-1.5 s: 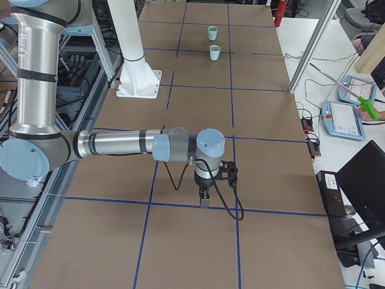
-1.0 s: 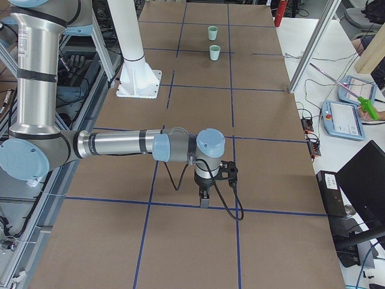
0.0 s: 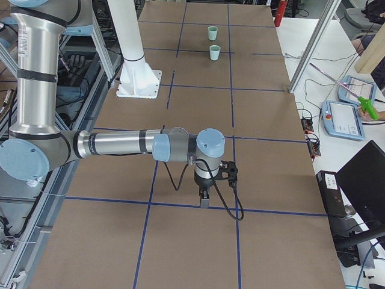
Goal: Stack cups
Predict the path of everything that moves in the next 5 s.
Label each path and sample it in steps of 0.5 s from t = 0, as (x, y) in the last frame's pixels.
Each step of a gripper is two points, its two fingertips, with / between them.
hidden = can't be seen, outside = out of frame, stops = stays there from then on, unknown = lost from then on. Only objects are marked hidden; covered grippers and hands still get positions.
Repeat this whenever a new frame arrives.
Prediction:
mint green cup: (212, 33) (212, 33) (212, 33) (212, 33) (212, 33) (212, 33) (212, 33) (216, 32) (220, 32) (221, 37) (220, 41)
right gripper: outside outside (217, 15)/(217, 13) (216, 20)/(216, 18) (215, 24)/(215, 22) (214, 27)/(214, 25) (212, 30)/(212, 28) (215, 29)/(215, 27) (218, 27)/(219, 26) (219, 32)/(220, 31) (218, 36)/(219, 35)

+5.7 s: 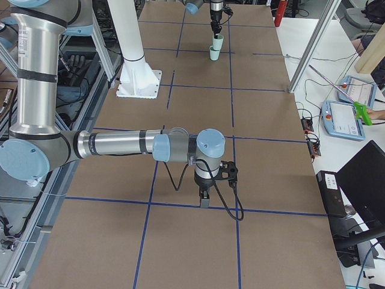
mint green cup: (218, 42) (217, 45) (215, 48) stops
right gripper: (216, 39)/(217, 37) (215, 39)/(216, 37) (215, 39)/(215, 37) (215, 34)/(215, 32) (217, 24)/(217, 22) (218, 17)/(218, 15) outside outside outside outside outside

